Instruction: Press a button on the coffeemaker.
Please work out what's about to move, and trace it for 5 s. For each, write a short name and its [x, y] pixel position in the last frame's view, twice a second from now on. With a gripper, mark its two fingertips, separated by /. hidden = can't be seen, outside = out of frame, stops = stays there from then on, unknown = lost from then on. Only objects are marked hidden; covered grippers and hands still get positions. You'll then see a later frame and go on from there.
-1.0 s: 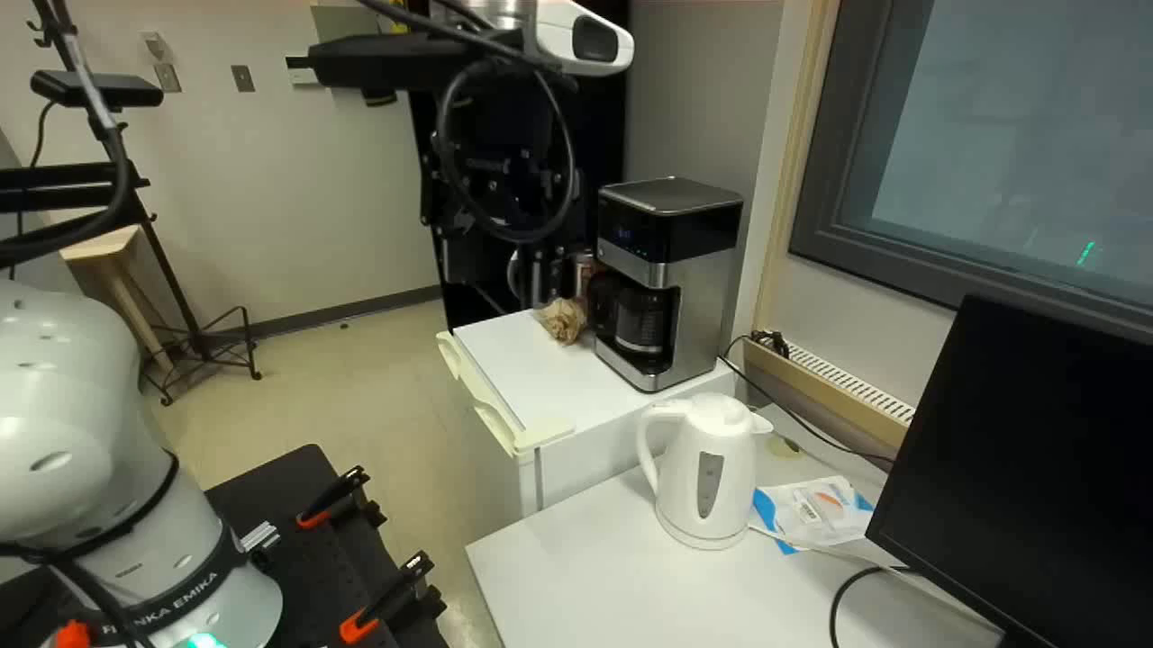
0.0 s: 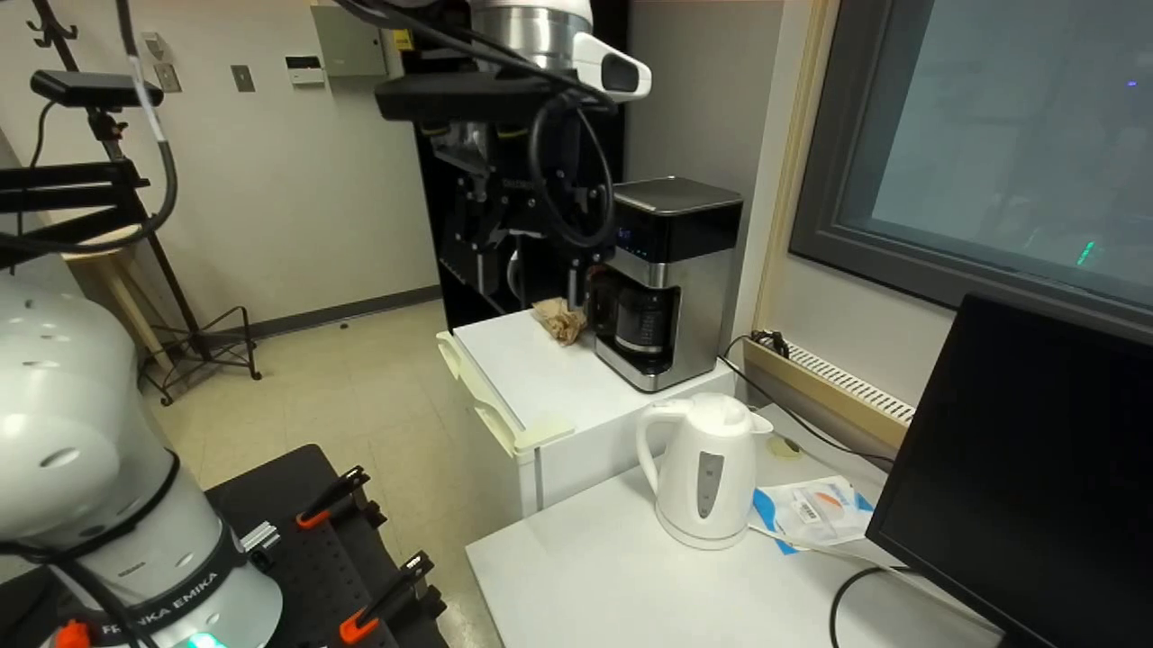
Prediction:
gripper: [578, 310]/[497, 295] [623, 312]/[542, 311] [630, 306]/[593, 313] [633, 304]/[632, 305] [642, 297]/[640, 298] [635, 304]/[634, 305] [638, 295]/[638, 297] [632, 282]/[632, 283] [628, 274]/[628, 275] stops

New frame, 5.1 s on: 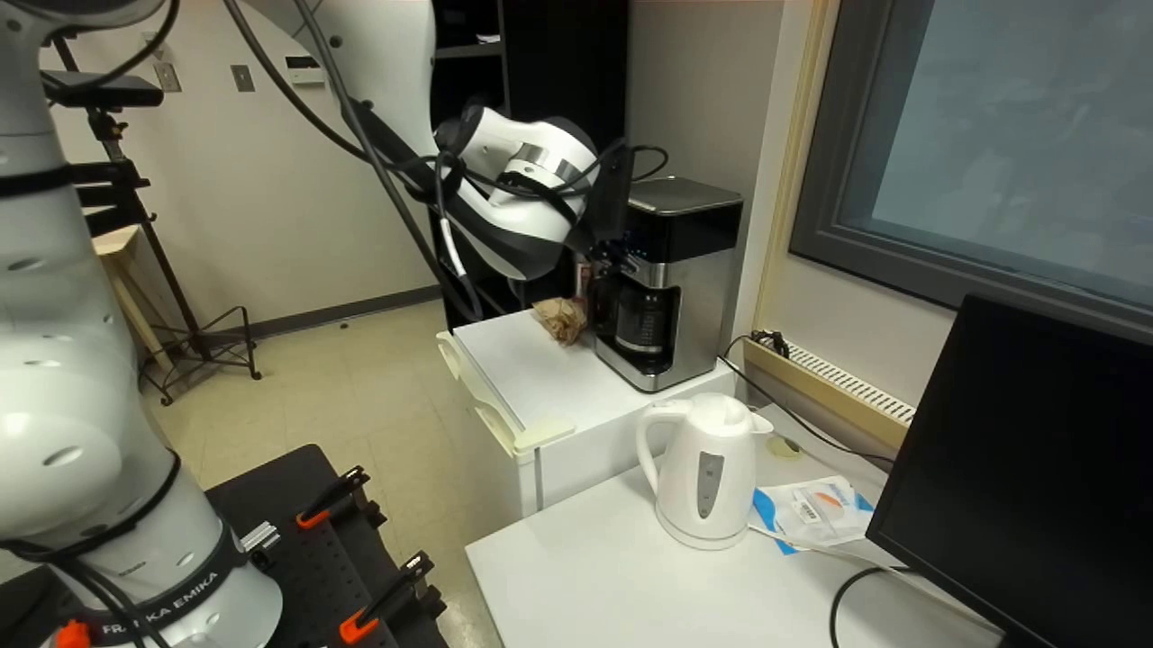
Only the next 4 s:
gripper: [633, 268]/[633, 269] [636, 267]/[636, 268] [638, 266]/[638, 267] [637, 266]/[637, 267] [635, 269]/[635, 270] [624, 271]/[624, 272] [615, 280]/[615, 280] [578, 300]/[578, 301] [554, 309]/[554, 309]

